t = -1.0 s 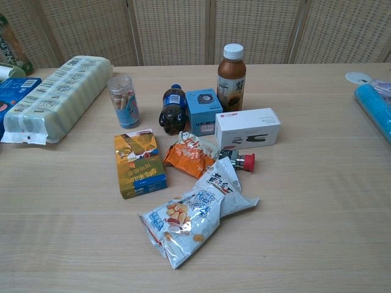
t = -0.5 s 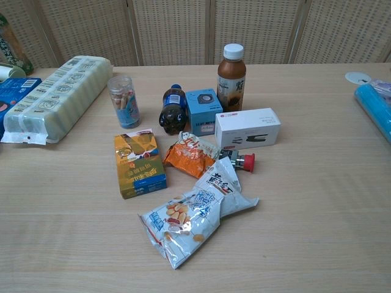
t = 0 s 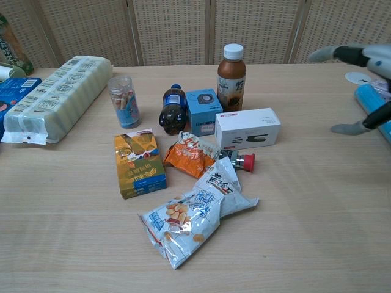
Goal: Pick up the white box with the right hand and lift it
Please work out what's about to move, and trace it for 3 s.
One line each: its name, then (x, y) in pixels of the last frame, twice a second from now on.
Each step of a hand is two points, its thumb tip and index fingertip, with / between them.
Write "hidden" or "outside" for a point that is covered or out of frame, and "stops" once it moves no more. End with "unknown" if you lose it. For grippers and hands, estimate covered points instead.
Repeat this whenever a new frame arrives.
white stapler box: (247, 129) (247, 129) (247, 129) (247, 129) (258, 132) (283, 76) (305, 23)
right robot hand: (332, 129)/(309, 59) (255, 139)/(229, 93) (248, 143)/(229, 99) (252, 146)/(236, 101) (258, 143)/(254, 112) (282, 92)/(279, 53) outside

